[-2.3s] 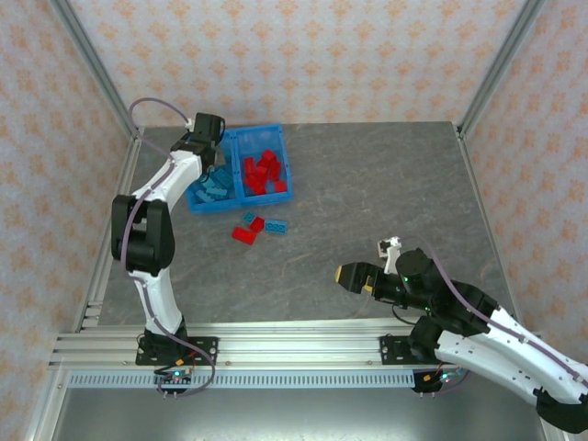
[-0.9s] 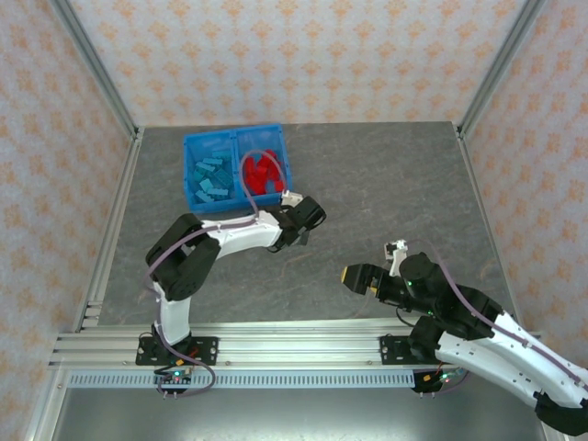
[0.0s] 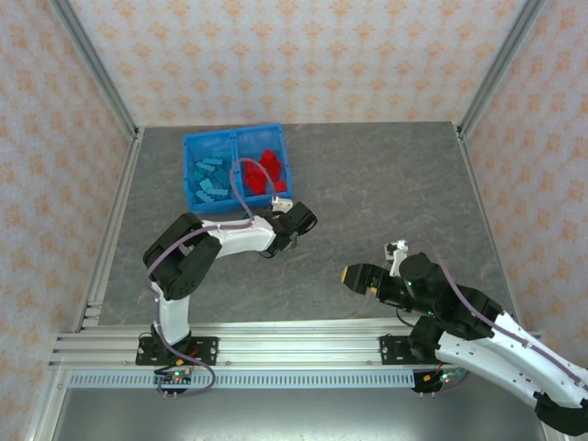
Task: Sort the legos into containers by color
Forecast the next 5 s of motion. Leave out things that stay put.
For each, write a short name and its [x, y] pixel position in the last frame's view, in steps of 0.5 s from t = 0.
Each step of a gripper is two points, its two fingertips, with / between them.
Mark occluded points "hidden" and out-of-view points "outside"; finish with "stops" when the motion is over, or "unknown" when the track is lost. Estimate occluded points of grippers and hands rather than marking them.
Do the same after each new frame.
robot's left gripper: [265, 230]/[285, 233] [246, 200]/[268, 199] [190, 154]/[209, 146] [204, 152]/[226, 142] [195, 144]/[225, 130] [198, 245]/[228, 248] [216, 264]/[241, 271] [216, 264]/[240, 272] [217, 265]/[240, 272] [205, 259]/[232, 264] [170, 256]/[200, 246]
robot's right gripper: [343, 274]/[366, 282] [341, 273]/[363, 281] [341, 273]/[362, 280] [339, 271]/[363, 279] [331, 265]/[355, 273] [266, 235]/[296, 240] [244, 226]/[275, 226] [249, 224]/[266, 224] [273, 230]/[282, 231] [260, 172]/[270, 172] [255, 159]/[263, 157]

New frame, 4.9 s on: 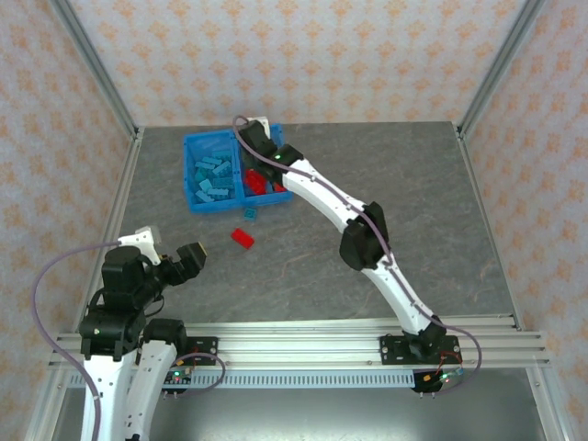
long red lego brick: [243, 238] [243, 238] hidden hidden hidden [245, 186] hidden [256, 166] stops
robot's left gripper: [169, 256]/[199, 246] [172, 256]/[202, 246] [184, 257]/[212, 250] [188, 257]/[215, 250] [188, 257]/[215, 250] [188, 257]/[215, 250] [188, 257]/[215, 250] [188, 257]/[215, 250] [176, 255]/[205, 248] [196, 240]/[224, 233] [227, 231]/[257, 231]
robot's right gripper: [251, 151]/[260, 150] [248, 154]/[265, 151] [241, 229]/[266, 217] [233, 245]/[258, 230] [243, 240]/[249, 236] [243, 214]/[251, 210] [255, 142]/[264, 141] [239, 139]/[264, 135] [304, 206]/[334, 199] [346, 274]/[367, 273] [346, 276]/[369, 280]

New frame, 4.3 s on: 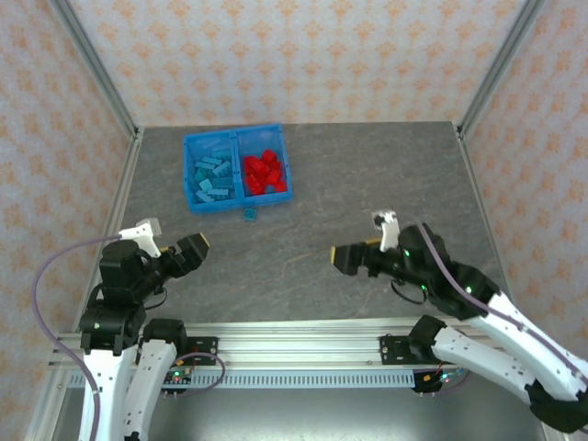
small blue lego brick: [250, 214] hidden hidden hidden hidden hidden hidden hidden [218, 178] stops
robot's left gripper: [175, 248]/[203, 237] [229, 238]/[261, 240] [237, 216]/[265, 218] [245, 216]/[266, 218] [250, 217]/[261, 218] [222, 187]/[233, 186] [197, 168]/[209, 164] [193, 173]/[211, 166] [177, 219]/[207, 212] [154, 240]/[189, 228] [156, 228]/[190, 219]
robot's right gripper: [333, 249]/[359, 244] [345, 277]/[367, 279] [348, 275]/[372, 279] [349, 270]/[373, 276] [349, 270]/[373, 276] [347, 270]/[369, 276] [348, 270]/[371, 276] [356, 266]/[382, 273] [417, 220]/[453, 238] [418, 219]/[449, 233] [404, 201]/[434, 212]

